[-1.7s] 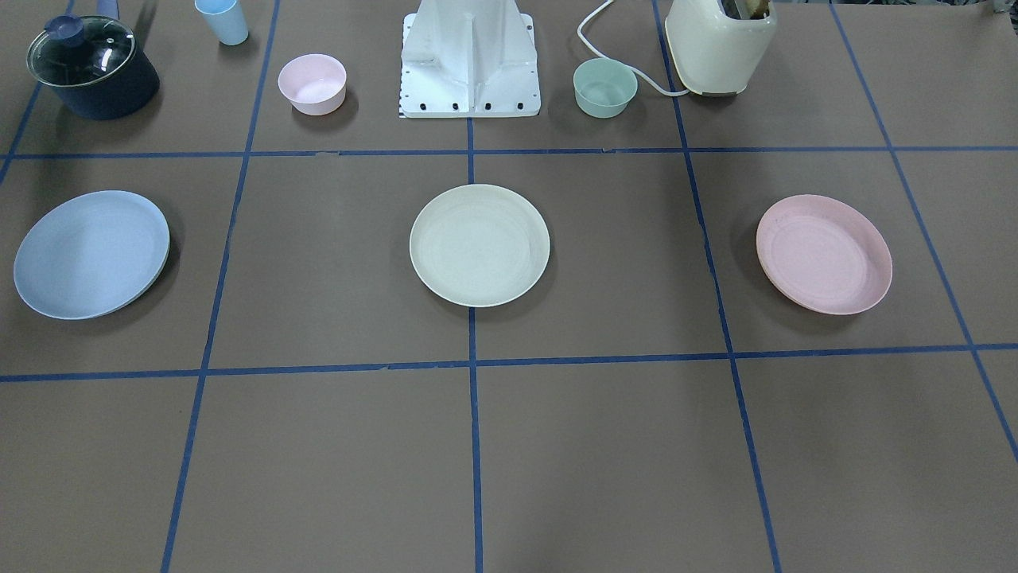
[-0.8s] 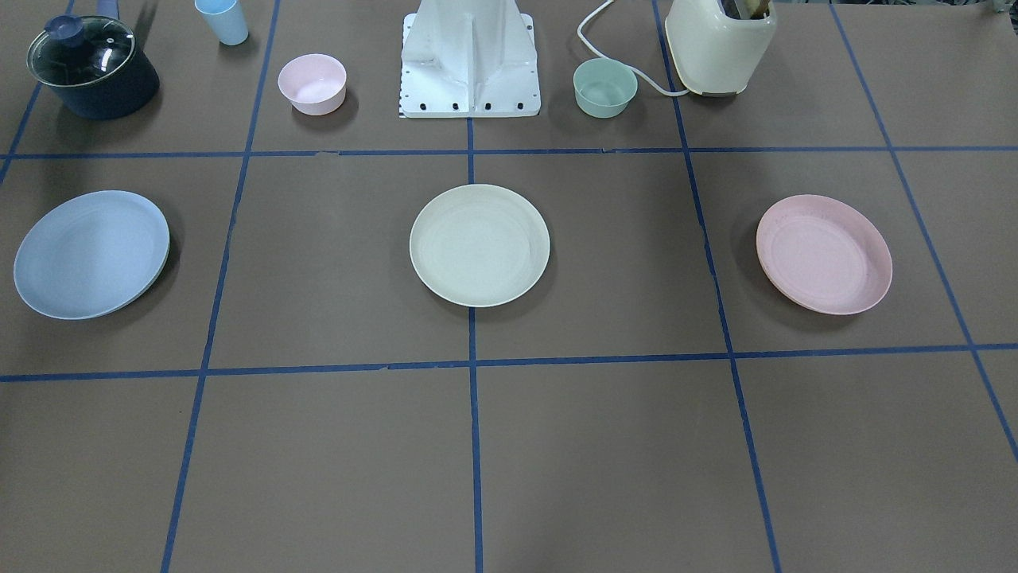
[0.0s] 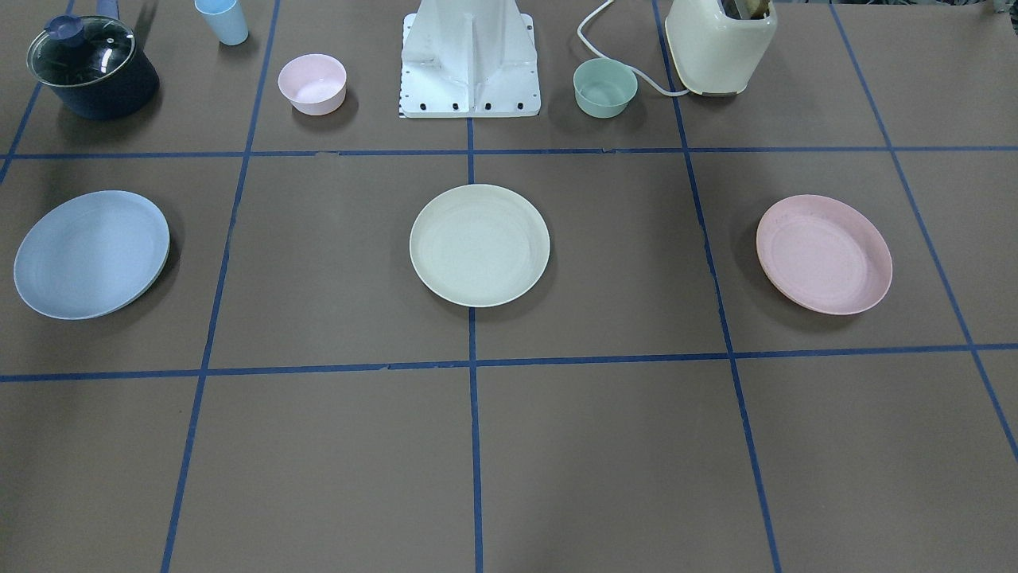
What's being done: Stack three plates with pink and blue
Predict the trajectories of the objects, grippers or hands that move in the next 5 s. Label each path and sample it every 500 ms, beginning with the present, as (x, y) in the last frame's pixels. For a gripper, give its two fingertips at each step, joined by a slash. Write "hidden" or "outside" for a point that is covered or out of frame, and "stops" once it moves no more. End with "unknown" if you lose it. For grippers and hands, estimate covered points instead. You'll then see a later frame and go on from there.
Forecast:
pink plate: (824, 255) (824, 255) (824, 255) (823, 254) (821, 254) (774, 249) (690, 240) (605, 232) (494, 225) (482, 230) (481, 235)
robot's left gripper: outside outside/(972, 231) (948, 270)/(897, 259) (913, 272)/(870, 262) (883, 270)/(873, 268) (857, 255)/(854, 254) (808, 250)/(805, 249) (645, 243)/(643, 242) (560, 235)/(558, 235) (550, 231)/(544, 230) (611, 249)/(569, 235)

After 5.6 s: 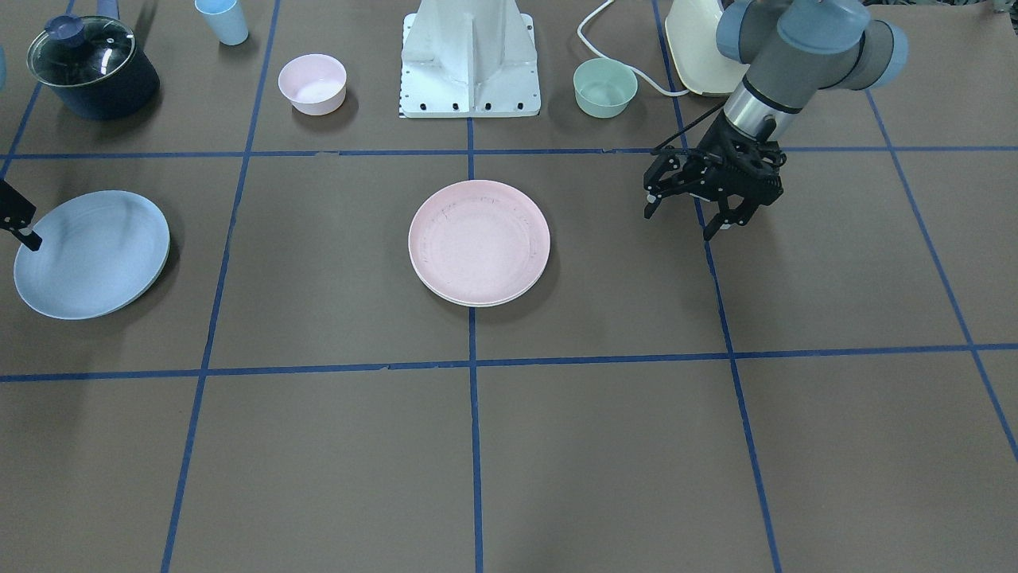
blue plate: (91, 255) (91, 255) (100, 257) (116, 262) (142, 264) (266, 248) (390, 233) (459, 220) (474, 218) (475, 225) (477, 232)
robot's left gripper: (705, 236)/(652, 214) (707, 234)/(653, 213) (708, 233)/(654, 212) (708, 233)/(654, 212) (719, 236)/(664, 215) (842, 250)/(780, 226) (1010, 258)/(934, 233) outside/(952, 231) outside/(954, 226) outside/(954, 223) outside/(950, 217)
robot's right gripper: (43, 250)/outside (35, 255)/outside (41, 258)/(13, 263) (41, 263)/(39, 263) (57, 279)/(55, 279) (160, 294)/(157, 295) (320, 243)/(318, 243) (393, 214)/(391, 214) (407, 216)/(405, 217) (407, 221)/(405, 221) (423, 225)/(389, 228)

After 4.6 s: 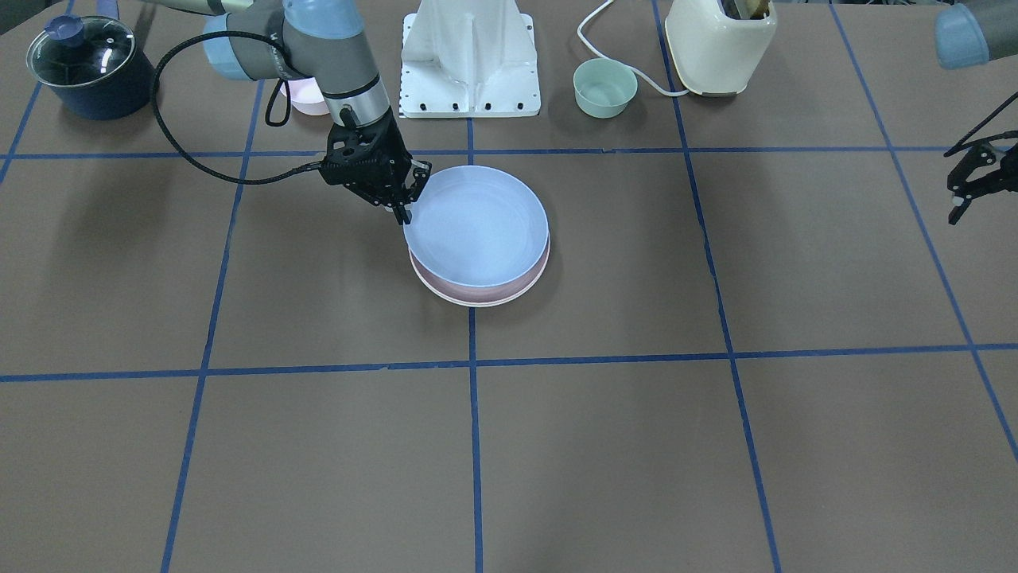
robot's left gripper: outside/(954, 223) outside/(953, 217) outside outside outside stops
robot's right gripper: (408, 222)/(405, 222) (423, 228)/(383, 231) (300, 267)/(230, 278) (52, 281)/outside outside outside stops

